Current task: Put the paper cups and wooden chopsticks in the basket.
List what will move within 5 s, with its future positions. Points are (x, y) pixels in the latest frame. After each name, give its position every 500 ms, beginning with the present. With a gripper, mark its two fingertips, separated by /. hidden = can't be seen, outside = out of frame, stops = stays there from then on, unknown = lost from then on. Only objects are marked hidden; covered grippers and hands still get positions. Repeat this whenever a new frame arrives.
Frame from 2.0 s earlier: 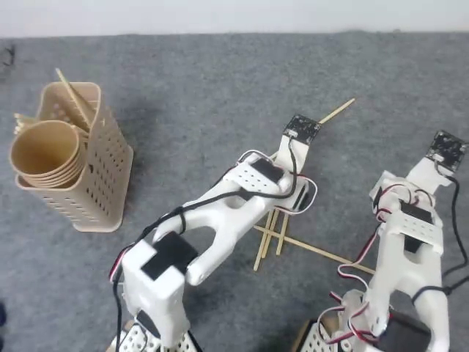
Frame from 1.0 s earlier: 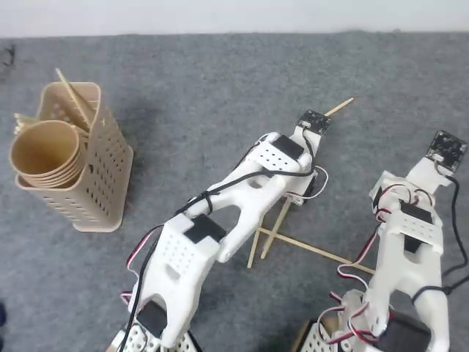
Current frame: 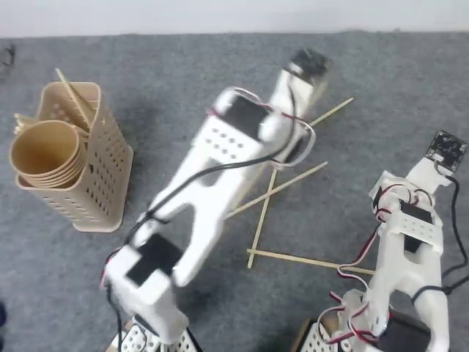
wooden chopstick: (278, 141) (199, 108) (119, 75) (56, 48) hidden (73, 107) stops
wooden chopstick: (270, 194) (270, 194) (270, 194) (270, 194) (270, 194) (270, 194) (270, 194) (270, 194) (268, 197) (275, 151) (223, 62)
wooden chopstick: (265, 208) (265, 208) (265, 208) (265, 208) (265, 208) (265, 208) (265, 208) (265, 208) (262, 205) (256, 201) (254, 199)
left gripper: (274, 139)/(281, 144) (192, 96)/(199, 98) (110, 53)/(117, 53) (45, 22)/(56, 18) (51, 35)/(78, 28) (144, 77)/(177, 78) (226, 163)/(251, 175) (255, 189)/(276, 204) (262, 194)/(273, 203) (269, 152)/(277, 158) (215, 70)/(224, 72)

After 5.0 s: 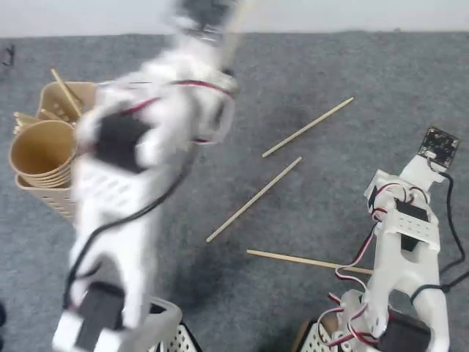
wooden chopstick: (223, 62) (106, 52) (49, 51) (59, 83) (70, 103) (70, 103) (70, 103) (70, 103) hidden (70, 103) hidden
wooden chopstick: (254, 199) (254, 199) (254, 199) (254, 199) (254, 199) (254, 199) (258, 204) (267, 165) (149, 75) (61, 37) (52, 50)
left gripper: (215, 70)/(224, 72) (99, 43)/(107, 41) (35, 28)/(43, 24) (25, 31)/(45, 22) (129, 97)/(156, 101) (237, 177)/(258, 197) (251, 196)/(265, 211) (262, 163)/(270, 170) (142, 70)/(151, 71) (53, 22)/(61, 19) (42, 31)/(51, 28)

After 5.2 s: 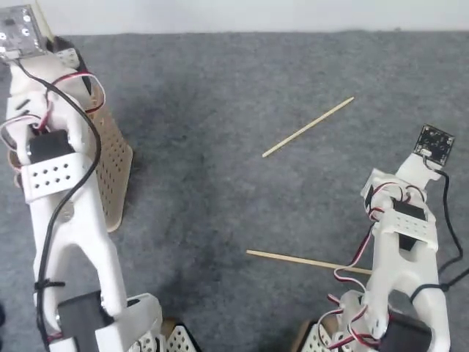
wooden chopstick: (58, 57) hidden (69, 101) stops
wooden chopstick: (308, 128) (308, 128) (308, 128) (308, 128) (308, 128) (305, 130) (296, 172) (276, 187) stops
left gripper: (47, 40)/(56, 37) (48, 40)/(81, 28) (249, 131)/(274, 149) (262, 139)/(282, 156) (268, 142)/(284, 155) (268, 151)/(276, 166) (248, 180)/(252, 191) (229, 177)/(234, 191) (261, 191)/(270, 210) (269, 191)/(277, 210) (272, 172)/(281, 190)
right gripper: (373, 191)/(379, 194) (373, 191)/(379, 194) (380, 192)/(385, 195) (389, 195)/(395, 198) (388, 195)/(394, 198) (387, 195)/(393, 198) (383, 194)/(389, 197) stops

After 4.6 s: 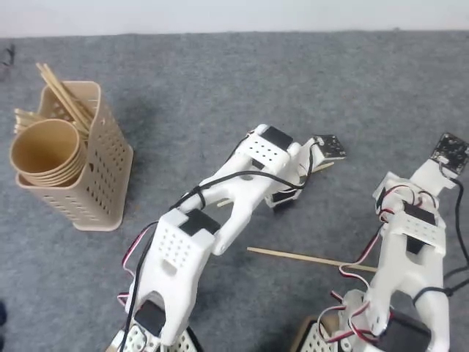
wooden chopstick: (276, 184) (276, 184) (276, 184) (281, 156) (287, 128) (191, 85) (94, 43) (83, 110) (63, 59) (91, 81) hidden
left gripper: (271, 191)/(278, 210) (272, 167)/(281, 186) (267, 181)/(276, 202) (273, 155)/(279, 168) (278, 128)/(283, 134) (184, 84)/(191, 85) (90, 40)/(99, 37) (79, 100)/(92, 96) (51, 35)/(59, 32) (62, 53)/(89, 43) (85, 80)/(116, 78)

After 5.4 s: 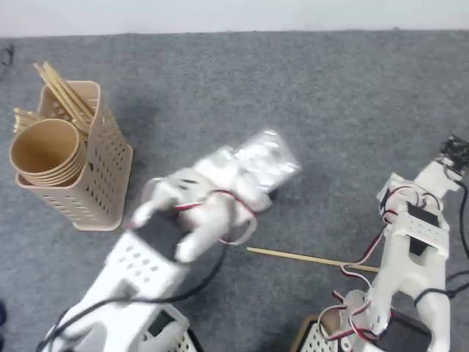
wooden chopstick: (316, 260) (316, 260) (316, 260) (316, 261) (315, 260) (297, 206) (216, 82) (96, 50) (31, 41) (55, 70) (73, 89)
left gripper: (248, 173)/(271, 198) (297, 244)/(308, 270) (303, 249)/(311, 273) (309, 255)/(314, 275) (312, 257)/(315, 265) (292, 204)/(295, 211) (204, 81)/(210, 86) (82, 38)/(90, 37) (19, 24)/(37, 18) (28, 45)/(60, 35) (17, 73)/(49, 61)
right gripper: (388, 195)/(394, 198) (407, 202)/(413, 205) (413, 203)/(418, 207) (421, 201)/(426, 204) (434, 187)/(440, 189) (437, 182)/(443, 185) (428, 183)/(434, 185) (416, 178)/(421, 180) (407, 175)/(413, 176) stops

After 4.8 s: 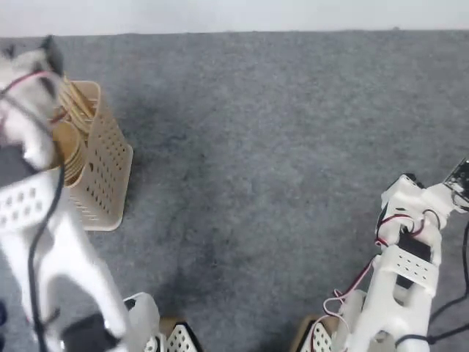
wooden chopstick: (73, 107) (73, 107) (73, 107) (73, 107) (88, 101) (139, 106) (153, 105) (135, 99) (116, 102) (125, 104) (190, 109)
wooden chopstick: (70, 103) (70, 103) (70, 103) (70, 103) (86, 97) (139, 104) (153, 102) (135, 96) (115, 99) (125, 101) (191, 106)
wooden chopstick: (69, 101) (69, 101) (69, 101) (69, 101) (85, 95) (139, 104) (155, 102) (138, 94) (119, 97) (129, 99) (195, 105)
wooden chopstick: (73, 98) (73, 98) (73, 98) (73, 98) (88, 94) (143, 103) (158, 100) (142, 90) (125, 94) (135, 96) (200, 104)
wooden chopstick: (73, 89) (73, 89) (73, 89) (73, 89) (88, 84) (143, 103) (158, 105) (141, 92) (130, 88) (140, 91) (204, 103)
beige perforated basket: (79, 158) (79, 158) (79, 158) (79, 158) (87, 148) (119, 132) (123, 122) (107, 119) (99, 119) (105, 119) (169, 110)
stack of brown paper cups: (48, 155) (48, 155) (48, 155) (48, 155) (65, 144) (104, 137) (107, 129) (86, 120) (70, 123) (78, 121) (145, 117)
left gripper: (18, 48)/(51, 35) (17, 110)/(47, 100) (11, 153)/(37, 147) (16, 154)/(41, 148) (42, 143)/(63, 138) (80, 134)/(99, 135) (86, 129)/(105, 131) (69, 125)/(89, 125) (55, 125)/(75, 126) (65, 120)/(84, 122) (129, 111)/(147, 113)
right gripper: (406, 174)/(412, 175) (406, 174)/(412, 175) (403, 174)/(409, 175) (397, 173)/(403, 174) (396, 173)/(402, 174) (396, 173)/(402, 174) (388, 173)/(394, 173) (376, 172)/(382, 172) stops

